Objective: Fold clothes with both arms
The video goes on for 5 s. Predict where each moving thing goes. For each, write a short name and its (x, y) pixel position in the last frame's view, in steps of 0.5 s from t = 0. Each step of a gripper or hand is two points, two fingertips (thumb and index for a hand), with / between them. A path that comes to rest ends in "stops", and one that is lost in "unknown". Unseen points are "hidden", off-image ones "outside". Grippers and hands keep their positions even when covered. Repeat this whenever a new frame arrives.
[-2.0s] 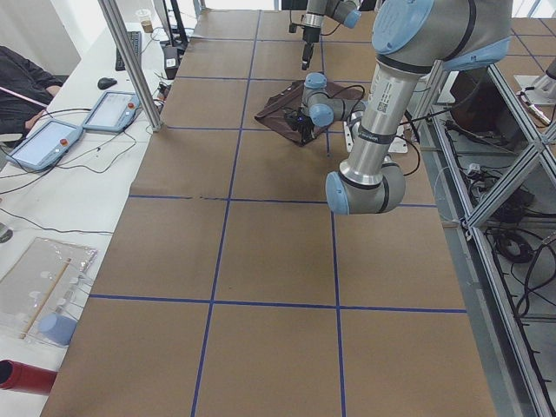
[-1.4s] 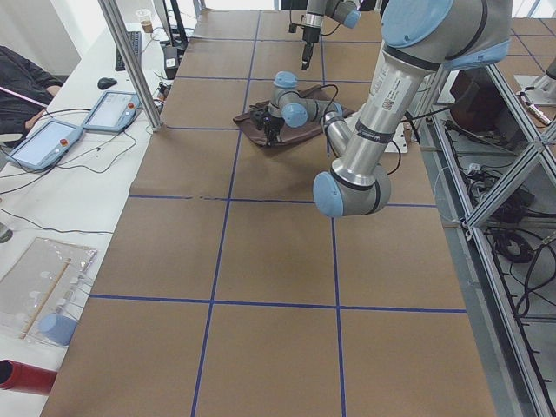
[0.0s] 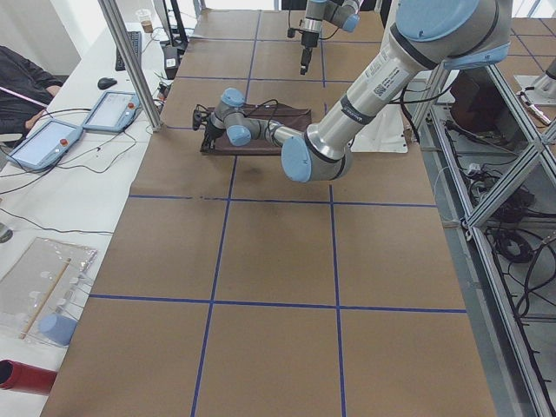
hand on the left: outside (14, 89)/(17, 94) (15, 78)/(20, 83) (17, 70)/(22, 75) stops
hand on the right: outside (33, 94)/(32, 100) (19, 82)/(16, 86) (8, 72)/(4, 76) stops
robot's left gripper: (204, 150)/(204, 147) (196, 154)/(198, 138) (209, 151)/(211, 135) (221, 138)/(222, 121) (225, 139)/(225, 122) stops
robot's right gripper: (303, 75)/(305, 73) (297, 83)/(299, 78) (291, 99)/(291, 90) (299, 107)/(297, 96) (305, 116)/(302, 103) (307, 117)/(305, 104) (309, 116)/(306, 103) (308, 114)/(306, 101) (304, 109)/(302, 96) (305, 102)/(303, 89) (297, 105)/(295, 93)

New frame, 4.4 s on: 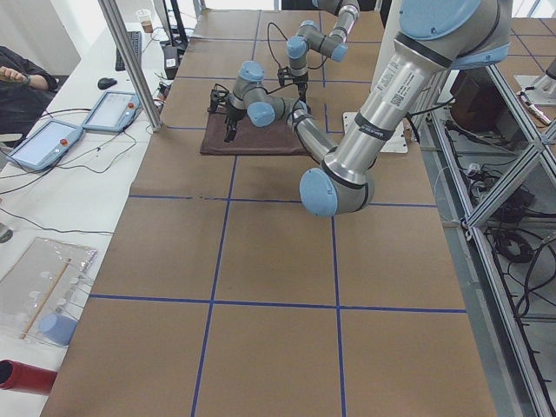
robot's left gripper: (226, 141)/(227, 124) (226, 142)/(227, 125) (226, 142)/(227, 125) (226, 142)/(227, 125) (226, 142)/(227, 125) (226, 142)/(227, 125) (226, 141)/(227, 124) (227, 140)/(228, 123) (259, 149)/(255, 131) (303, 150)/(293, 134) (315, 152)/(305, 139)
robot's right gripper: (304, 104)/(303, 90) (300, 103)/(298, 90) (292, 112)/(290, 100) (296, 116)/(294, 103) (298, 115)/(297, 102) (297, 112)/(296, 99) (296, 104)/(295, 91) (288, 95)/(287, 82) (283, 88)/(281, 77) stops

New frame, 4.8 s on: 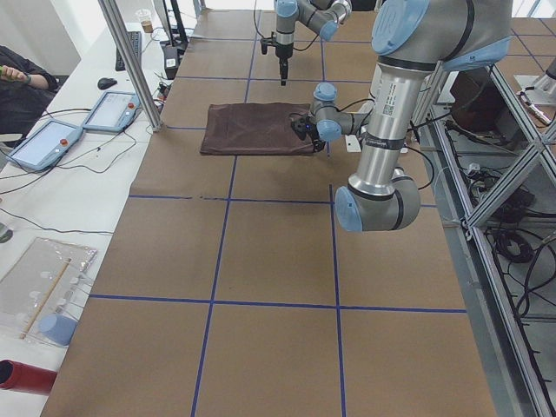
robot's left gripper: (313, 152)/(303, 138) (315, 153)/(305, 141) (315, 155)/(305, 143) (313, 155)/(305, 146) (309, 149)/(309, 149) (310, 145)/(310, 145) stops
robot's right gripper: (284, 86)/(282, 76) (283, 85)/(282, 75) (283, 85)/(282, 75) (283, 85)/(282, 75) (283, 85)/(282, 75) (289, 93)/(293, 83) (300, 111)/(308, 102) (301, 114)/(310, 105) stops

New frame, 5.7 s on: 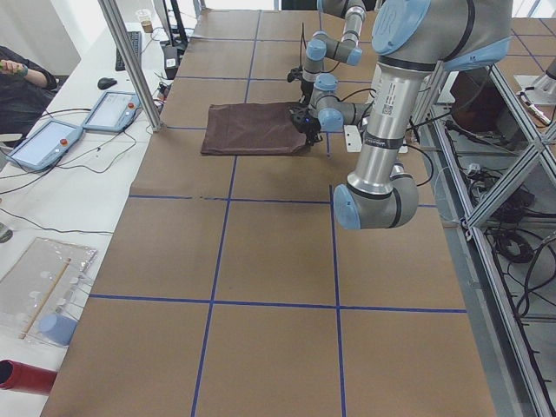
dark brown cloth: (258, 129) (263, 129) (272, 130) (276, 130) (267, 131) (256, 131) stops
robot's left gripper: (308, 145)/(307, 144) (308, 143)/(308, 143) (324, 135)/(324, 134) (330, 129)/(330, 128) (297, 121)/(297, 121) (240, 136)/(240, 135) (219, 152)/(217, 140) (214, 156)/(212, 138) (195, 188)/(201, 169) (175, 238)/(195, 218) (205, 271)/(227, 248)
robot's right gripper: (304, 113)/(305, 112) (305, 112)/(306, 112) (320, 110)/(320, 109) (315, 107)/(315, 106) (286, 101)/(286, 100) (245, 105)/(246, 105) (224, 105)/(231, 100) (220, 91)/(228, 84) (231, 52)/(234, 43) (257, 24)/(256, 16) (272, 11)/(268, 3)

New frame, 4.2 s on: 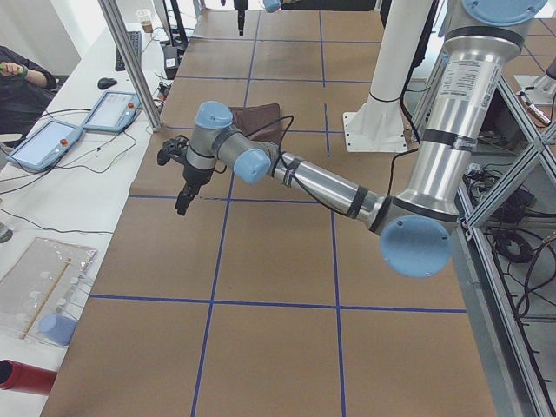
hand on the left: (16, 65)/(20, 70) (16, 65)/(20, 70) (16, 65)/(20, 70) (16, 65)/(20, 70) (16, 65)/(20, 70) (16, 65)/(20, 70) (16, 65)/(20, 70) (16, 65)/(20, 70) (15, 66)/(19, 70) (12, 72)/(13, 77) (8, 79)/(7, 84)
robot's left gripper: (182, 212)/(195, 193) (188, 256)/(210, 235) (212, 284)/(232, 260) (226, 312)/(242, 284) (227, 315)/(243, 287) (227, 315)/(243, 287) (234, 321)/(245, 291) (236, 324)/(246, 294) (235, 323)/(245, 292) (234, 322)/(244, 291) (232, 317)/(242, 286)
robot's right gripper: (242, 37)/(243, 29) (268, 15)/(266, 7) (272, 9)/(268, 2) (277, 2)/outside (285, 4)/outside (285, 4)/outside (284, 4)/outside (282, 4)/outside (277, 4)/outside stops

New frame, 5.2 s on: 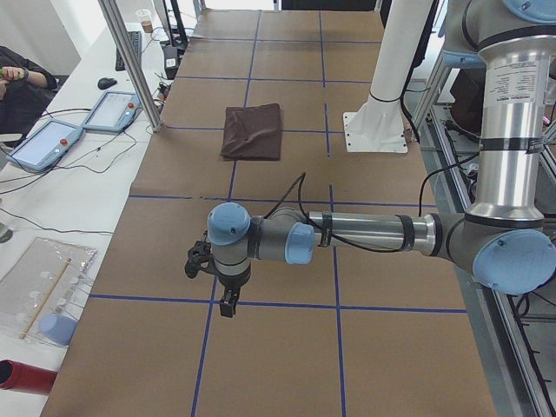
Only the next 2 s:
robot's left gripper: (232, 311)/(242, 280) (234, 299)/(244, 269) stops

